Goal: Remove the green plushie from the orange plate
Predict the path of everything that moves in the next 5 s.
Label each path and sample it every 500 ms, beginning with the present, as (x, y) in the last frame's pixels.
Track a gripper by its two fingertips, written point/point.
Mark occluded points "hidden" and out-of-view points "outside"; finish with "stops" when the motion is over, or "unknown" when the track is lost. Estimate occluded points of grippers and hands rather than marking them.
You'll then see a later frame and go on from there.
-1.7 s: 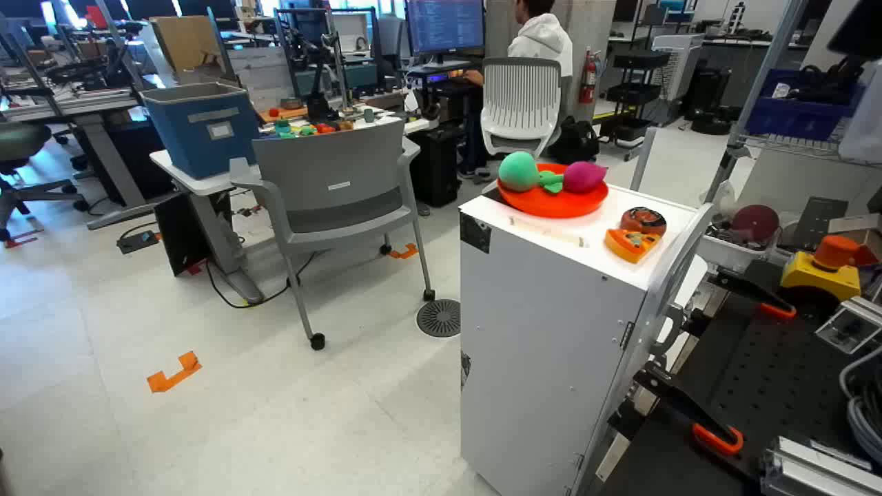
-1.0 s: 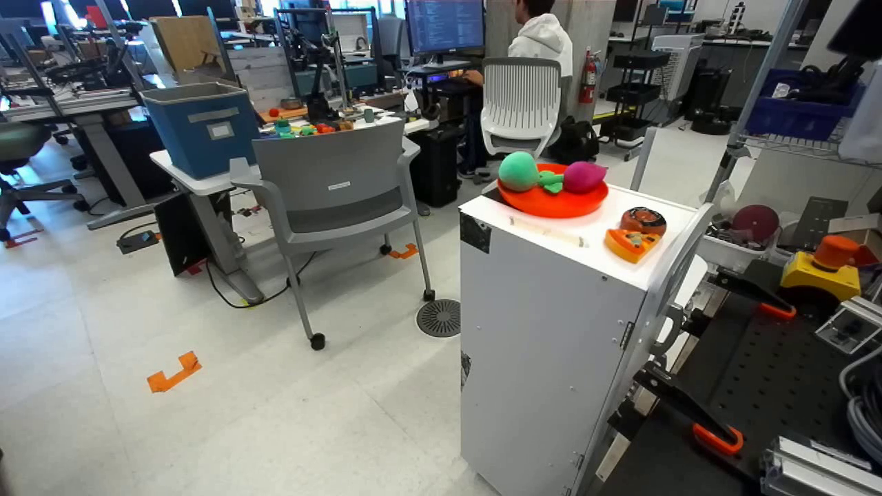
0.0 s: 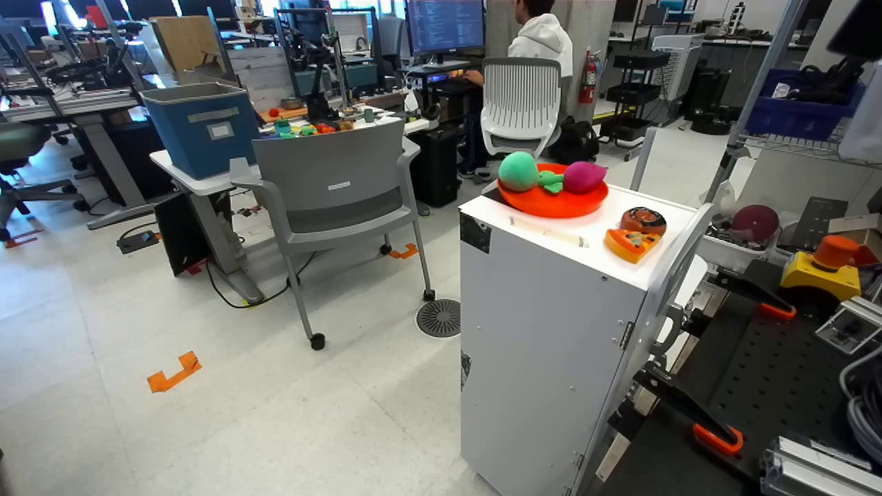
gripper: outside/(858, 44) outside/(856, 40) outside/(851, 24) outside outside outside outside outside outside outside (829, 39)/(738, 31)

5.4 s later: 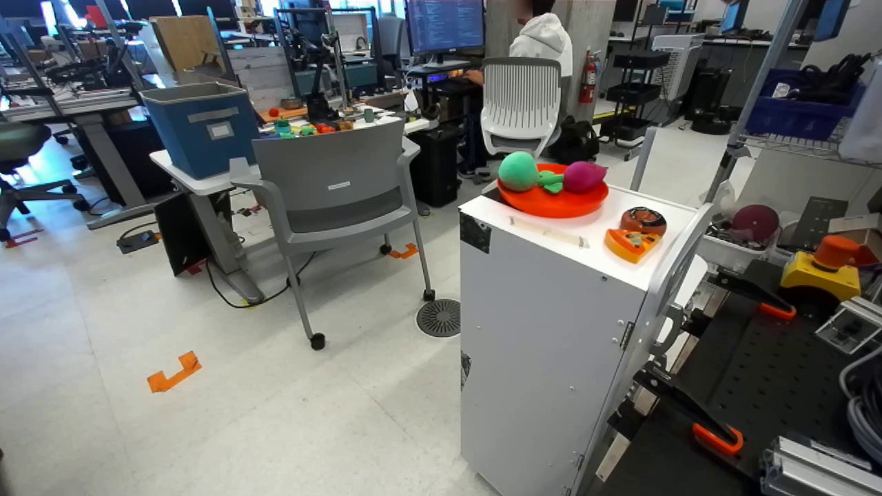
gripper: (824, 39)/(737, 34) (835, 28)/(763, 29) (851, 20)/(758, 34) (832, 16)/(732, 28) (830, 21)/(729, 33) (831, 20)/(731, 32) (824, 17)/(725, 25) (805, 19)/(714, 28) (799, 13)/(729, 27) (765, 13)/(727, 25) (757, 14)/(716, 26)

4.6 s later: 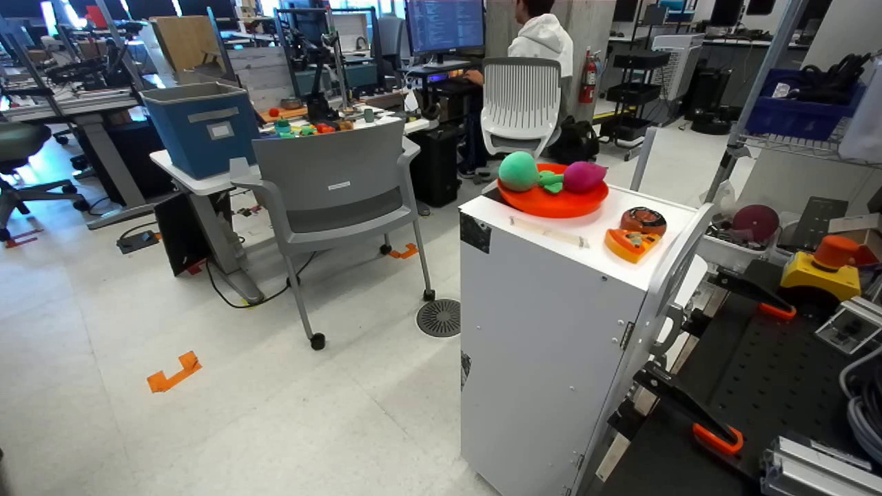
gripper: (759, 13)/(725, 26) (759, 15)/(711, 26) (764, 14)/(697, 25) (769, 14)/(699, 25) (781, 7)/(708, 14) (771, 5)/(699, 5) outside outside outside outside (724, 1)/(649, 4)

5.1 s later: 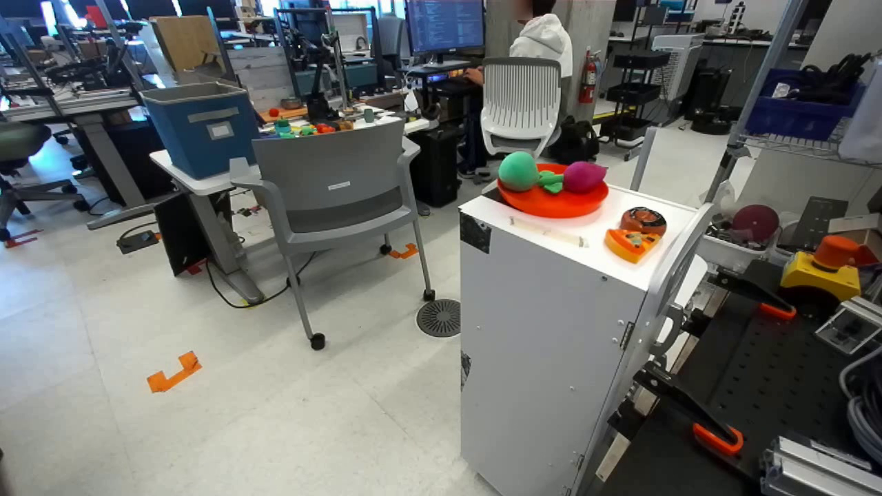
gripper: (721, 3)/(648, 7) (695, 18)/(626, 27) (668, 12)/(603, 18) (632, 0)/outside (630, 17)/(569, 14) (629, 48)/(571, 47) (632, 66)/(575, 67) (633, 74)/(576, 77) (634, 80)/(579, 85) (634, 82)/(579, 87) (617, 102)/(561, 107)

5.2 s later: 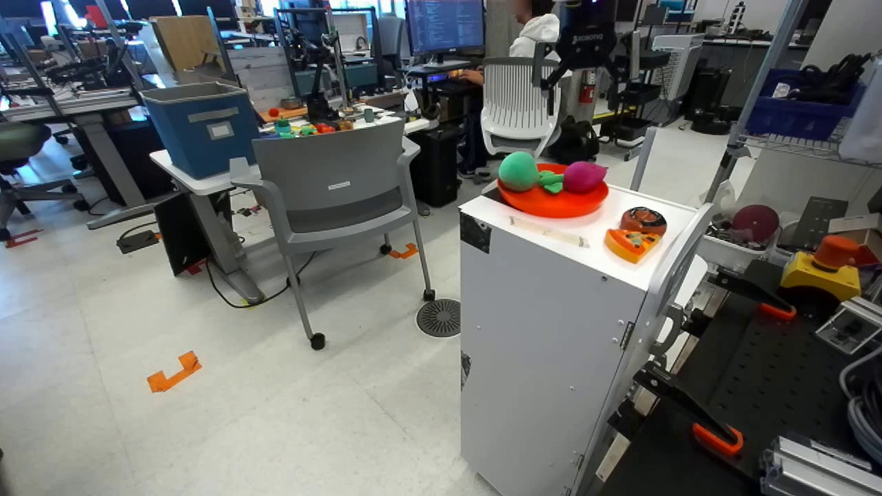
gripper: (609, 110)/(554, 115) (599, 110)/(543, 115) (585, 115)/(531, 119) (574, 133)/(522, 141) (575, 137)/(523, 147) (574, 138)/(522, 148) (571, 139)/(519, 148) (557, 145)/(526, 151) (539, 149)/(537, 150) (538, 150)/(538, 150) (541, 149)/(529, 151)

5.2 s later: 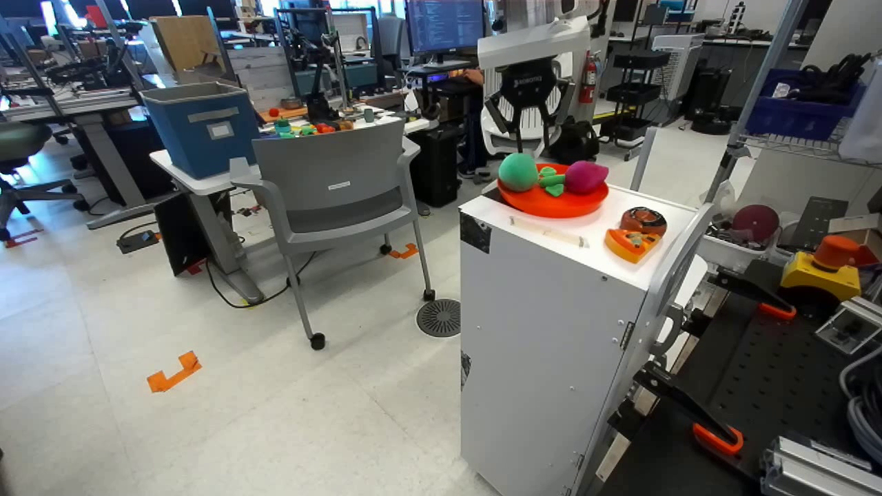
green plush ball: (518, 171) (519, 171) (519, 171) (520, 171) (520, 171) (518, 171) (517, 172) (520, 171) (522, 163) (534, 148) (544, 141)
gripper: (546, 147)/(522, 151) (543, 145)/(492, 149) (541, 145)/(488, 149) (543, 150)/(491, 155) (543, 156)/(493, 162) (528, 161)/(505, 164) (518, 161)/(515, 162) (522, 161)/(519, 161) (522, 153)/(519, 153) (534, 135)/(531, 136) (555, 123)/(552, 123)

